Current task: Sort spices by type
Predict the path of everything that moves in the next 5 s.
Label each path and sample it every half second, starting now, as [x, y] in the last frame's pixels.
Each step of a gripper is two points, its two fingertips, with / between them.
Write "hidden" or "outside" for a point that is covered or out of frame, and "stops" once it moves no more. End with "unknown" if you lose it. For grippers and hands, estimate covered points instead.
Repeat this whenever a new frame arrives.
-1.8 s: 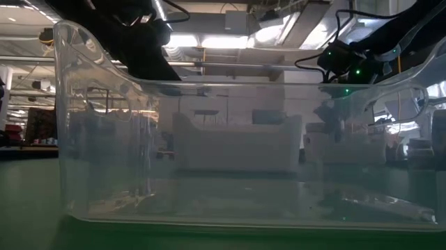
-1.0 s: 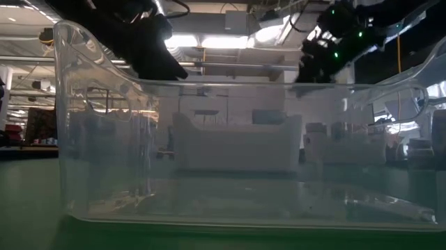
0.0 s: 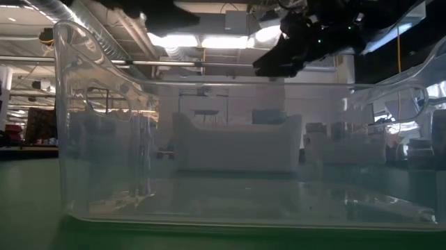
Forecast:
robot's left gripper: [199, 20]/outside [128, 23]/outside outside outside outside outside outside outside outside outside [13, 71]/outside
robot's right gripper: [253, 65]/[255, 75] outside/[240, 22] outside outside outside outside outside outside outside outside outside

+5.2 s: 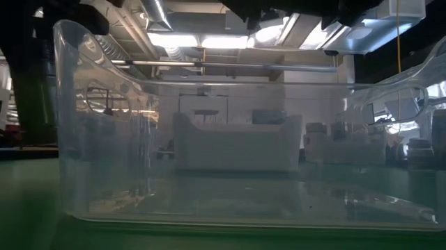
tall green spice jar with barcode: [35, 94] [38, 99] [47, 119] [45, 123] [45, 123] [45, 123] [45, 123] [45, 123] [45, 123] [45, 123] [49, 123]
robot's left gripper: [50, 78]/[17, 71] [59, 83]/[26, 75] [72, 102]/[36, 95] [43, 69]/outside outside outside outside outside outside outside outside

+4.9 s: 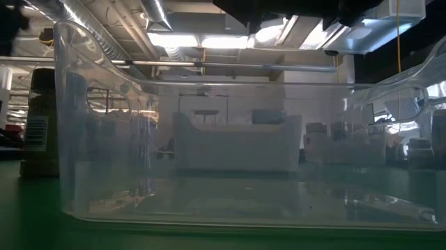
tall green spice jar with barcode: [45, 123] [68, 125] stops
small clear jar of brown spice: hidden hidden hidden hidden hidden [2, 153] [14, 153] [19, 153] [21, 153] [24, 153] [27, 153]
robot's left gripper: outside outside outside outside outside outside outside outside outside [0, 153]/outside [23, 155]/[25, 152]

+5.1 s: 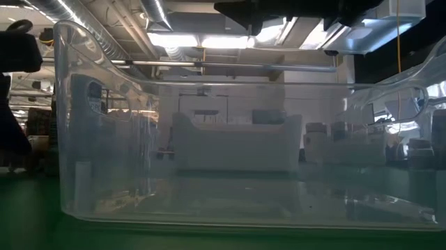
small clear jar of brown spice: [27, 153] [29, 149] [30, 130] [84, 63] [146, 57] [176, 79] [194, 104] [204, 116] [208, 122] hidden hidden
white plastic bin: [237, 144] [237, 144] [237, 144] [237, 144] [237, 144] [237, 144] [237, 144] [237, 144] [236, 144] [233, 144] [227, 144]
robot's left gripper: [24, 156]/[26, 154] [30, 161]/[30, 162] [26, 144]/[18, 150] [72, 61]/[64, 63] [142, 61]/[137, 59] [177, 80]/[168, 81] [189, 105]/[179, 107] [198, 115]/[188, 116] [196, 130]/[184, 132] [196, 140]/[182, 143] [197, 137]/[178, 142]
robot's right gripper: outside/[214, 7] outside/[214, 7] outside/[214, 7] outside/[223, 18] outside/[259, 13] [272, 15]/[276, 28] [277, 27]/[281, 38] stops

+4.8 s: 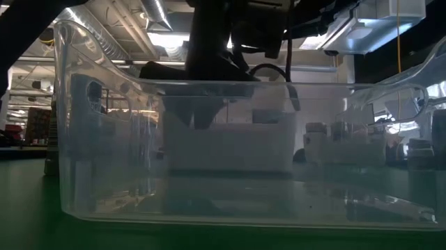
small labelled jar of orange-brown spice: [420, 154] [420, 154] [420, 154] [420, 154] [420, 154] [420, 154] [420, 154] [413, 154] [393, 148] [340, 117] [267, 62]
robot's left gripper: [197, 138]/[178, 142] [184, 121]/[164, 124] [148, 48]/[134, 43] [121, 58]/[107, 51] stops
robot's right gripper: [277, 29]/[281, 39] [277, 29]/[281, 39] [277, 28]/[281, 40] [302, 49]/[312, 59] [354, 87]/[373, 87] [382, 122]/[405, 114] [403, 148]/[427, 135] [399, 157]/[423, 150] [391, 157]/[405, 155] [324, 118]/[336, 123] [260, 55]/[266, 70]

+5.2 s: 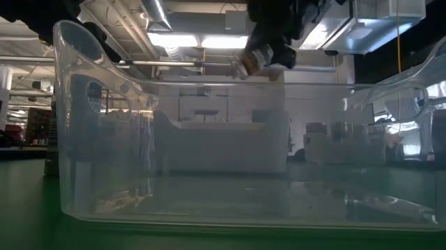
tall green spice jar with barcode: [68, 125] [68, 125] [68, 125] [68, 125] [68, 125] [68, 125] [68, 125] [68, 125] [107, 95] [155, 58] [204, 21]
robot's left gripper: [120, 60]/[105, 49] [120, 60]/[105, 49] [120, 60]/[105, 50] [120, 60]/[105, 49] [120, 60]/[105, 49] [116, 61]/[98, 51] [103, 64]/[85, 52] stops
robot's right gripper: [247, 52]/[251, 68] [228, 58]/[233, 71] [245, 122]/[251, 125] [249, 147]/[255, 146] [246, 142]/[255, 141] [148, 43]/[167, 66] [58, 37]/[99, 70] [42, 63]/[88, 91] [56, 86]/[89, 101] [65, 9]/[90, 31] outside

